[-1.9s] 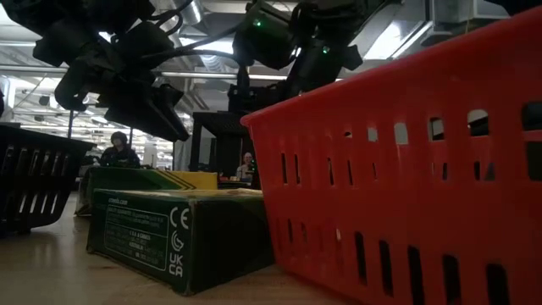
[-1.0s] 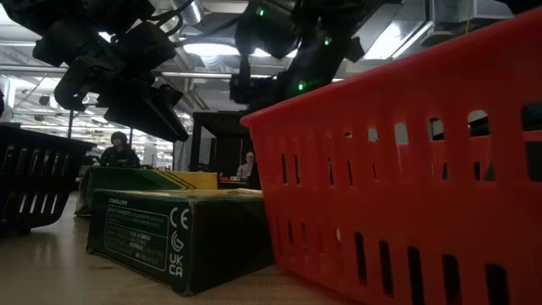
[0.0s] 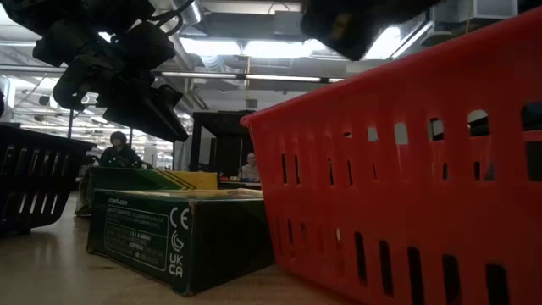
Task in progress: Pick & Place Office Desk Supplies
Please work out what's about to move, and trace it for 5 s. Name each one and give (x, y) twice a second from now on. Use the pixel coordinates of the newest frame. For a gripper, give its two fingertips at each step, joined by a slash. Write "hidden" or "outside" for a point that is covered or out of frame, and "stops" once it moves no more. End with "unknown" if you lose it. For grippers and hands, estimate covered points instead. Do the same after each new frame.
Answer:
robot's left gripper: (184, 136)/(176, 135) (184, 135)/(176, 135) (184, 135)/(176, 134) (185, 135)/(176, 134) (185, 135)/(176, 134) (185, 135)/(176, 134) (188, 131)/(181, 130) (219, 65)/(211, 59) (230, 71)/(225, 68) (244, 96)/(243, 96) (251, 109)/(248, 107)
robot's right gripper: outside (424, 45)/(424, 45) (424, 27)/(403, 70) outside/(384, 60) outside/(407, 20) outside/(390, 35) outside/(370, 73) outside (228, 12)/(242, 26) (226, 61)/(238, 75) (259, 56)/(266, 64)

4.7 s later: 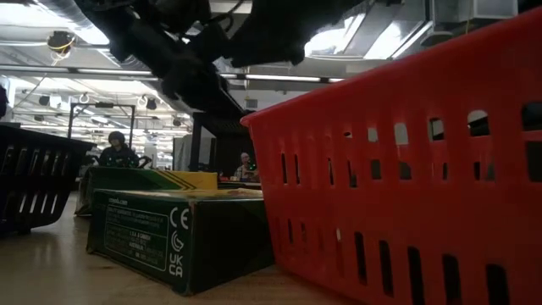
yellow-handled tool: hidden hidden hidden hidden hidden hidden hidden hidden (58, 70) (2, 96) hidden
robot's left gripper: (247, 121)/(245, 120) (252, 112)/(248, 110) (264, 142)/(262, 141) (269, 186)/(266, 188) (268, 201)/(265, 202) (269, 200)/(267, 201) (271, 193)/(271, 193) (232, 102)/(232, 102) (64, 48)/(64, 48) outside outside
robot's right gripper: (224, 49)/(232, 60) (295, 43)/(301, 54) outside outside outside outside outside outside outside/(356, 2) stops

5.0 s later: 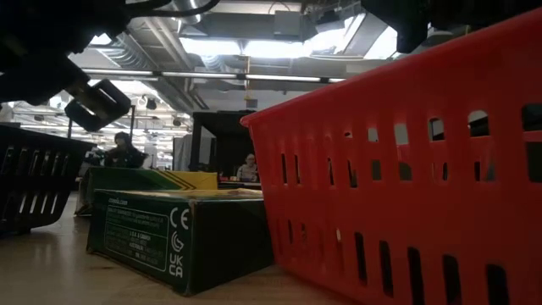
robot's left gripper: outside (44, 51)/outside (220, 110)/(205, 106) (248, 191)/(237, 194) (253, 188)/(240, 192) (259, 201)/(248, 206) (256, 172)/(255, 173) (99, 46)/(96, 44) outside outside outside
robot's right gripper: outside/(356, 5) outside/(356, 5) outside/(356, 5) outside/(355, 9) outside/(354, 13) outside/(354, 14) outside/(354, 15) outside/(354, 19) stops

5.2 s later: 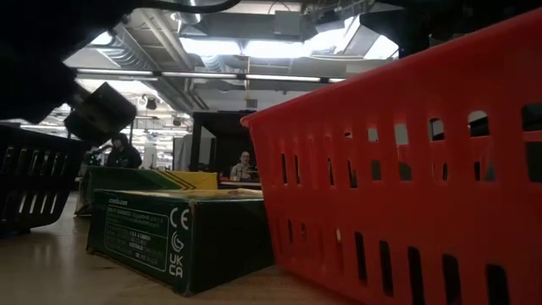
green and yellow striped box: (147, 191) (147, 191) (147, 191) (147, 191) (134, 190) (105, 193) (91, 196) stops
robot's left gripper: outside (181, 84)/(158, 80) (209, 97)/(209, 97) (215, 108)/(215, 108) (213, 171)/(213, 171) (163, 180)/(163, 180) (161, 177)/(161, 177) (180, 161)/(175, 162) (187, 168)/(159, 173) (174, 201)/(151, 206) (170, 201)/(169, 202)
robot's right gripper: outside/(355, 21) outside/(354, 22) outside/(354, 22) outside/(353, 24) (359, 3)/(352, 27) (359, 5)/(352, 28) (359, 9)/(352, 33) stops

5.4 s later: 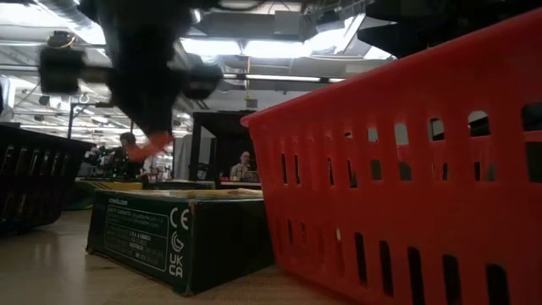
orange-handled scissors: (149, 147) hidden (21, 185) (18, 191) (14, 201) (13, 203) hidden hidden hidden hidden hidden
robot's left gripper: (165, 134)/(164, 134) (71, 66)/(69, 65) outside (157, 124)/(116, 117) (221, 139)/(197, 143) (252, 189)/(230, 197) (240, 193)/(215, 201) (240, 190)/(214, 200) (244, 198)/(219, 207) (244, 201)/(220, 209) (214, 226)/(213, 226)
robot's right gripper: (360, 13)/(352, 37) (360, 13)/(352, 37) (359, 14)/(352, 37) (359, 14)/(352, 37) (359, 14)/(352, 37) (359, 15)/(352, 38) (356, 23)/(350, 44) (353, 27)/(349, 48) stops

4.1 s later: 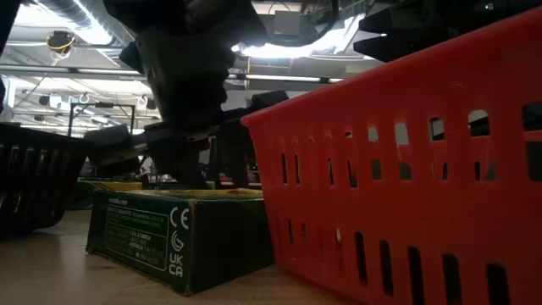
red-orange-handled tool: hidden hidden hidden (215, 178) hidden hidden hidden (2, 204) stops
robot's left gripper: (247, 198)/(223, 207) (239, 208)/(217, 215) (215, 225)/(213, 225) (183, 144)/(182, 144) outside outside outside (122, 101)/(80, 85) (227, 145)/(215, 145) (279, 168)/(268, 173) (284, 196)/(273, 201)

